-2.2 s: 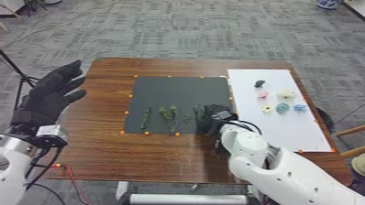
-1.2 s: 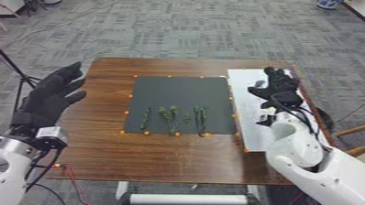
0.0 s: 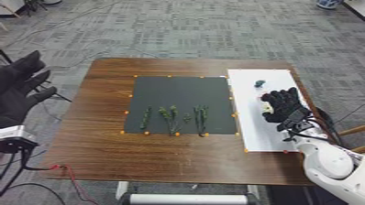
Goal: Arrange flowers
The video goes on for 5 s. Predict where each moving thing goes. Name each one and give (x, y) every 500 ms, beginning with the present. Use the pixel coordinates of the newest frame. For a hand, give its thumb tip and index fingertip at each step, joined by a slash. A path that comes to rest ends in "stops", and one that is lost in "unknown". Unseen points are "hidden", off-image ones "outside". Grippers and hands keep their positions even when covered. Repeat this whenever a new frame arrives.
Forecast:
white flower: (267, 108) hidden hidden hidden hidden hidden hidden hidden hidden (130, 116) (132, 116)
left robot hand: (11, 69)/(38, 52) (17, 69)/(43, 52) (23, 68)/(48, 51) (36, 65)/(59, 51) (60, 53)/(86, 40) (65, 45)/(90, 32) (70, 37)/(94, 23) (73, 33)/(97, 19) (73, 34)/(97, 20) (72, 35)/(97, 21) (64, 39)/(88, 24)
right robot hand: (264, 116)/(263, 99) (265, 115)/(264, 102) (267, 115)/(265, 106) (252, 106)/(250, 97) (165, 96)/(163, 87) (148, 102)/(144, 94) (132, 108)/(125, 101) (123, 113)/(115, 105) (125, 114)/(119, 106) (130, 114)/(123, 105) (145, 101)/(141, 81)

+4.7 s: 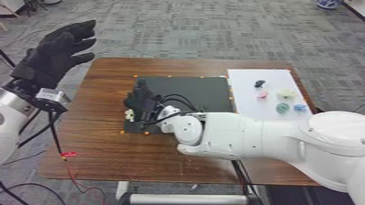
left robot hand: (70, 35)/(95, 22) (59, 41)/(84, 26) (49, 54)/(73, 38) (49, 63)/(72, 48) (51, 64)/(74, 49) (51, 65)/(74, 50) (49, 64)/(72, 49) (48, 64)/(71, 49) (49, 58)/(73, 44) (56, 46)/(80, 32) (62, 43)/(86, 28)
right robot hand: (133, 113)/(125, 103) (153, 93)/(152, 66) (218, 73)/(230, 50) (286, 91)/(300, 79) (281, 112)/(288, 100) (275, 115)/(282, 102) (266, 107)/(270, 96) (257, 100)/(258, 89) (230, 95)/(229, 84) (177, 92)/(174, 81) (163, 93)/(159, 82)

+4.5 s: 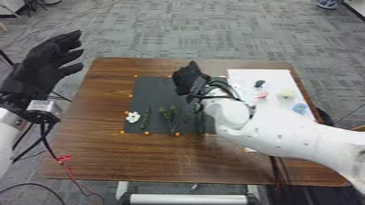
left robot hand: (56, 46)/(80, 32) (62, 43)/(86, 28) (69, 39)/(92, 25) (75, 37)/(98, 22) (78, 37)/(102, 23) (78, 37)/(101, 22) (76, 35)/(100, 21) (75, 36)/(99, 21) (72, 38)/(96, 24) (64, 48)/(88, 33) (56, 58)/(79, 43)
right robot hand: (177, 92)/(174, 81) (163, 93)/(159, 82) (149, 93)/(144, 83) (138, 94)/(132, 85) (139, 96)/(133, 87) (139, 97)/(134, 88) (141, 99)/(134, 91) (142, 100)/(135, 92) (145, 100)/(138, 90) (155, 95)/(148, 78) (164, 90)/(158, 66)

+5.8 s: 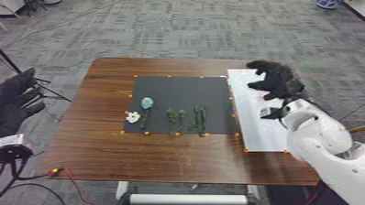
small green sprig: (192, 125) (192, 125) (192, 125) hidden hidden hidden hidden (185, 125) hidden (185, 122) (185, 122)
left robot hand: (9, 85)/(34, 69) (13, 86)/(37, 73) (18, 87)/(41, 75) (19, 85)/(42, 74) (20, 85)/(43, 73) (20, 85)/(43, 72) (20, 84)/(43, 72) (20, 84)/(43, 71) (21, 83)/(44, 70) (22, 83)/(45, 71) (24, 84)/(47, 72)
right robot hand: (249, 85)/(247, 65) (230, 103)/(219, 88) (211, 119)/(194, 109) (204, 126)/(189, 120) (203, 132)/(190, 131) (201, 136)/(188, 136) (197, 132)/(184, 131) (193, 127)/(181, 126) (185, 125)/(176, 119) (186, 118)/(177, 111) (181, 106)/(164, 100)

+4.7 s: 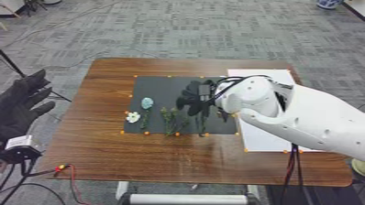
right robot hand: (189, 113)/(179, 108) (176, 102)/(153, 95) (168, 131)/(159, 126) (180, 132)/(169, 130) (170, 123)/(159, 113) (225, 68)/(226, 46) (269, 84)/(278, 71) (287, 105)/(295, 93) (296, 114)/(302, 103) (294, 109)/(297, 100) (221, 85)/(218, 75)

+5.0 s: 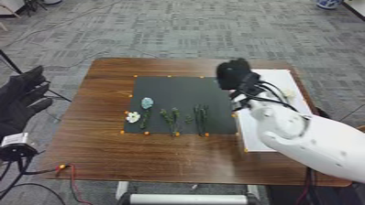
left robot hand: (18, 80)/(42, 67) (30, 75)/(53, 62) (55, 60)/(78, 47) (58, 37)/(81, 25) (57, 39)/(80, 27) (57, 40)/(80, 29) (34, 50)/(58, 36) (31, 78)/(51, 66) (30, 89)/(49, 77) stops
right robot hand: (221, 85)/(218, 75) (173, 79)/(167, 67) (158, 93)/(150, 81) (163, 108)/(156, 97) (164, 109)/(157, 97) (164, 102)/(158, 85) (172, 87)/(153, 73) (194, 120)/(179, 113) (201, 137)/(188, 133) (197, 144)/(185, 140) (197, 141)/(182, 137)

